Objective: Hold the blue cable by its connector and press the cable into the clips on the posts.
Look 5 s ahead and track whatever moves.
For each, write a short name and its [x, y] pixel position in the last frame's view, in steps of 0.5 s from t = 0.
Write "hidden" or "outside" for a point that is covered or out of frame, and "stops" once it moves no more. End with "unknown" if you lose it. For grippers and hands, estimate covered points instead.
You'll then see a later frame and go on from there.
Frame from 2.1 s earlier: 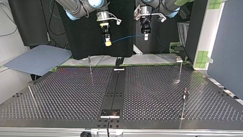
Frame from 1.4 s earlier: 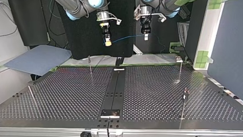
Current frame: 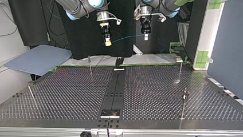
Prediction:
blue cable with connector: [136, 36] [136, 36] [136, 36] [136, 35] [136, 34] [136, 33] [136, 33] [137, 38] [138, 42] [139, 47] [142, 55]
robot's left gripper: [146, 39] [146, 39] [146, 39] [146, 39] [146, 39] [141, 37] [142, 37] [141, 43] [145, 46] [148, 50] [158, 60]
robot's right gripper: [109, 43] [109, 43] [109, 43] [111, 39] [112, 37] [112, 37] [112, 37] [115, 40] [110, 47] [109, 55] [104, 62]

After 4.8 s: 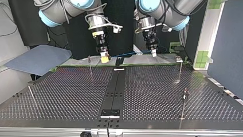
blue cable with connector: [140, 52] [145, 59] [153, 60] [157, 64] [161, 66] [166, 72] [170, 77] [168, 79] [169, 81] [168, 88] [166, 91]
robot's left gripper: [154, 56] [165, 63] [179, 64] [182, 66] [186, 72] [196, 79] [208, 87] [201, 93] [202, 97] [205, 104] [210, 108]
robot's right gripper: [106, 59] [110, 62] [115, 67] [117, 71] [121, 72] [125, 75] [129, 77] [128, 78] [128, 78] [123, 83] [115, 87]

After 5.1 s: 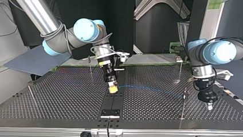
robot's left gripper: [211, 109] [210, 110] [208, 112] [204, 112] [204, 110] [199, 107] [201, 99] [196, 93] [190, 83] [192, 86] [194, 87]
robot's right gripper: [114, 88] [108, 96] [108, 99] [109, 97] [111, 96] stops

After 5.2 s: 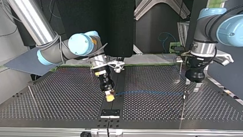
robot's left gripper: [193, 87] [191, 87] [190, 87] [182, 87] [178, 87] [177, 90] [177, 95] [173, 95] [169, 98] [171, 98] [169, 98]

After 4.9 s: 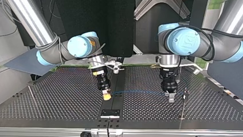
blue cable with connector: [161, 93] [161, 93] [161, 93] [161, 93] [161, 94] [161, 95] [160, 94] [160, 90] [159, 85] [158, 80] [157, 77]
robot's left gripper: [170, 98] [168, 98] [167, 97] [165, 96] [168, 102] [165, 102] [164, 100] [160, 97] [153, 88] [145, 80] [141, 75]
robot's right gripper: [108, 95] [108, 95] [108, 94] [108, 94] [108, 94] [108, 94] [108, 94] [107, 91] [104, 82] [102, 74] [100, 68]

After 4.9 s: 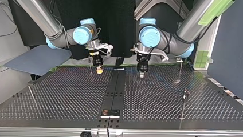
blue cable with connector: [157, 78] [157, 76] [157, 73] [157, 72] [157, 70] [157, 69] [156, 69] [155, 68] [153, 67] stops
robot's left gripper: [142, 76] [136, 71] [129, 66] [124, 62] [121, 59] [119, 59] [116, 58] [113, 54] [109, 51] [104, 49] [107, 51]
robot's right gripper: [101, 70] [99, 63] [97, 60] [94, 56] [91, 54] [92, 52] [90, 51] [89, 50] [84, 49] [83, 47] [84, 46]

